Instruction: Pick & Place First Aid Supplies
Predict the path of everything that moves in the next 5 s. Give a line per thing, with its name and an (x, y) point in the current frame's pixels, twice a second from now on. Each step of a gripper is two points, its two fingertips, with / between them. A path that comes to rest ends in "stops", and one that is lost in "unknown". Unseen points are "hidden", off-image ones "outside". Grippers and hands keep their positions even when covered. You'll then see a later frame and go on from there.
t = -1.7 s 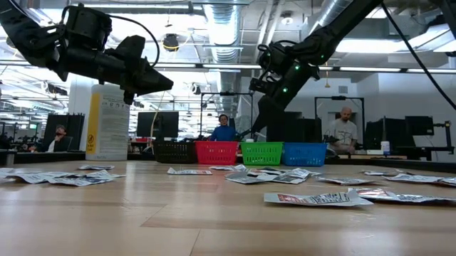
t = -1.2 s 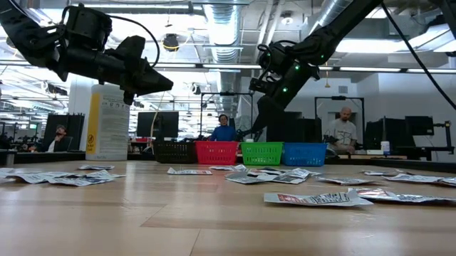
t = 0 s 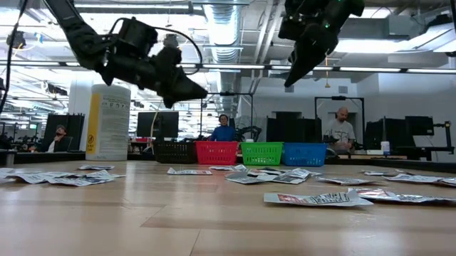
white first aid packet: (51, 174) (51, 174) (51, 174) (51, 174) (51, 174) (51, 174) (51, 174) (50, 172) (88, 170) (108, 161) (154, 122)
robot's left gripper: (206, 96)/(206, 94) (210, 126)/(210, 124) (210, 133)/(210, 131) (163, 105)/(160, 101) (78, 112)/(70, 105) (33, 157)/(26, 154) (50, 170)/(41, 169) (52, 180)/(43, 180) (74, 178)/(74, 178) (99, 158)/(99, 158) (145, 123)/(145, 123)
robot's right gripper: (287, 85)/(286, 86) (289, 80)/(288, 82) (291, 79)/(289, 81) (292, 80)/(290, 82) (281, 89)/(279, 90) (283, 109)/(281, 109) (284, 109)/(281, 110) (283, 110)/(281, 110) (279, 108)/(277, 109) (263, 101)/(262, 102) (228, 70)/(229, 72)

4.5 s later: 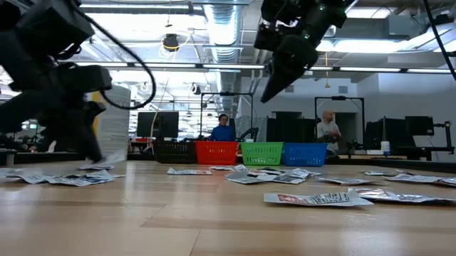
white first aid packet: (108, 161) (154, 122) (186, 73) (205, 58) (214, 60) (215, 59) (215, 59) (216, 58) (225, 70) (247, 105) (261, 135)
robot's left gripper: (99, 158)/(99, 158) (145, 123)/(145, 123) (177, 69)/(177, 69) (202, 62)/(202, 62) (208, 62)/(208, 62) (208, 62)/(208, 62) (209, 61)/(209, 61) (209, 61)/(209, 61) (203, 66)/(206, 64) (177, 62)/(181, 59) (172, 65)/(176, 63)
robot's right gripper: (263, 101)/(262, 102) (228, 70)/(229, 72) (218, 51)/(220, 54) (216, 43)/(219, 50) (221, 55)/(226, 62) (220, 52)/(224, 57) (219, 50)/(223, 55) (220, 52)/(220, 52) (223, 56)/(223, 56) (258, 99)/(258, 99) (261, 135)/(261, 135)

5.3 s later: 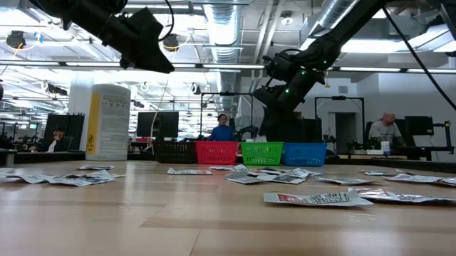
white first aid packet: (4, 171) (4, 171) (4, 171) (4, 171) (4, 171) (4, 171) (5, 170) (7, 168) (57, 162) (105, 140) (143, 108)
white first aid packet: (7, 174) (7, 174) (7, 174) (7, 174) (7, 174) (7, 174) (7, 173) (8, 172) (50, 169) (75, 169) (81, 170)
robot's left gripper: (169, 72)/(172, 70) (150, 77)/(152, 75) (81, 98)/(77, 91) (27, 132)/(24, 127) outside outside outside outside (53, 159)/(53, 159) (103, 142)/(103, 142) (152, 112)/(152, 112)
robot's right gripper: (259, 135)/(260, 136) (260, 128)/(265, 130) (256, 107)/(259, 109) (254, 106)/(257, 107) (256, 107)/(259, 109) (256, 108)/(259, 109) (255, 107)/(258, 108) (251, 104)/(254, 106) (248, 102)/(251, 104) (246, 100)/(249, 103) (230, 85)/(234, 88)

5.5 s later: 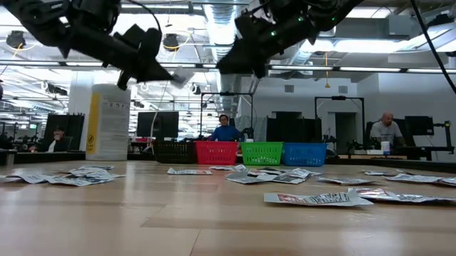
white first aid packet: (181, 77) (207, 55) (218, 47) (219, 47) (220, 47) (220, 46) (220, 45) (223, 53) (238, 93) (252, 132) hidden
robot's left gripper: (172, 78)/(172, 78) (202, 49)/(202, 49) (210, 46)/(210, 46) (210, 47)/(210, 47) (210, 47)/(210, 47) (210, 47)/(210, 47) (210, 47)/(210, 47) (208, 54)/(211, 51) (206, 61)/(210, 57) stops
robot's right gripper: (216, 68)/(219, 72) (208, 41)/(212, 47) (209, 40)/(212, 46) (215, 22)/(218, 25) (226, 49)/(230, 51) (224, 44)/(227, 47) (225, 44)/(225, 44) (227, 48)/(227, 48) (253, 93)/(253, 93) (257, 129)/(257, 129) (259, 131)/(261, 132)

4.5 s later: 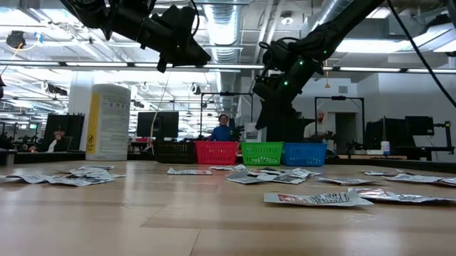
white first aid packet: (380, 173) (380, 173) (380, 173) (380, 173) (380, 173) (380, 173) (380, 173) (382, 173) (379, 170) (362, 160) (333, 130)
white first aid packet: (397, 172) (397, 172) (397, 172) (397, 172) (397, 172) (397, 172) (397, 172) (397, 172) (395, 172) (374, 171) (354, 171)
robot's left gripper: (206, 63)/(209, 59) (206, 63)/(209, 60) (195, 87)/(198, 84) (182, 106)/(186, 104) (182, 106)/(186, 104) (188, 95)/(192, 92) stops
robot's right gripper: (257, 129)/(257, 129) (259, 131)/(261, 132) (264, 118)/(266, 119) (295, 76)/(295, 77) (334, 91)/(335, 93) (350, 125)/(350, 127) (350, 144)/(351, 145) (372, 173)/(371, 172) (377, 186)/(374, 184) (356, 178)/(356, 178) (312, 124)/(312, 124)

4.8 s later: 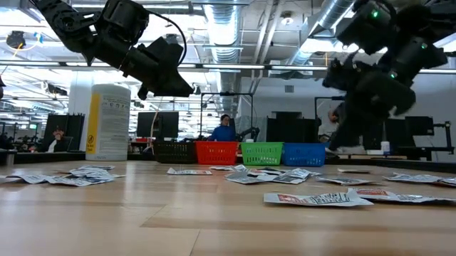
white first aid packet: (346, 150) (313, 100) (306, 97) (299, 94) (292, 91) (285, 91) (278, 90) (274, 90) hidden hidden hidden
robot's left gripper: (189, 95)/(192, 92) (189, 94)/(192, 92) (190, 94)/(193, 91) (190, 93)/(193, 91) (190, 92)/(193, 90) (186, 94)/(190, 92) (177, 91)/(180, 89) (172, 92)/(175, 91) (173, 98)/(176, 96) (174, 102)/(177, 99) (180, 102)/(183, 98)
robot's right gripper: (330, 149)/(330, 149) (298, 97)/(298, 97) (290, 83)/(290, 83) (287, 85)/(287, 85) (274, 83)/(274, 83) (250, 87)/(250, 87) (253, 79)/(253, 79) (256, 100)/(256, 100) (242, 124)/(242, 124) (245, 131)/(251, 132) (249, 113)/(251, 113)

